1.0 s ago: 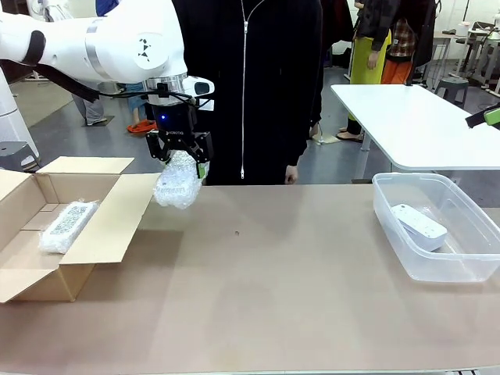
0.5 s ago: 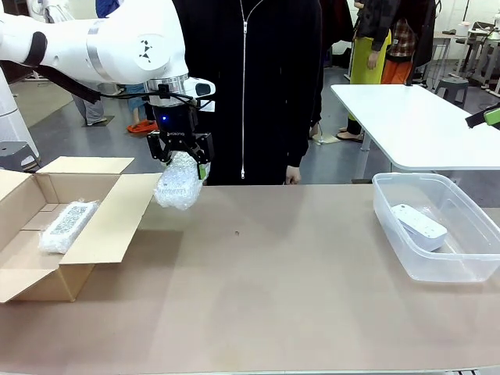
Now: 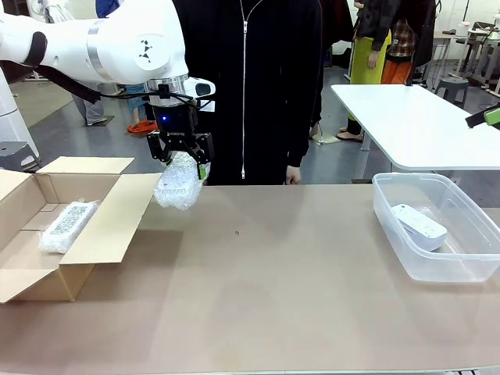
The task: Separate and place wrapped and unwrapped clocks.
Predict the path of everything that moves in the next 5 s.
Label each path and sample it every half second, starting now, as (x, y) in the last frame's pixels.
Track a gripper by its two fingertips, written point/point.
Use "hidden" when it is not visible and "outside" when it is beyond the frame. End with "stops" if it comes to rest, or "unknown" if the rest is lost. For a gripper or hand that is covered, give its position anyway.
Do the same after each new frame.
white bubble-wrapped clock: (180, 180) (180, 180) (166, 177) (129, 175) (83, 175) (56, 180) (59, 191) (61, 203) (63, 208) stops
robot's left gripper: (201, 177)/(173, 175) (201, 177)/(173, 175) (194, 176)/(166, 173) (145, 173)/(117, 170) (93, 171)/(67, 168) (73, 179)/(48, 176) (78, 197)/(54, 195) (78, 203)/(53, 201) (80, 201)/(52, 198) (75, 189)/(46, 186) (75, 178)/(44, 174)

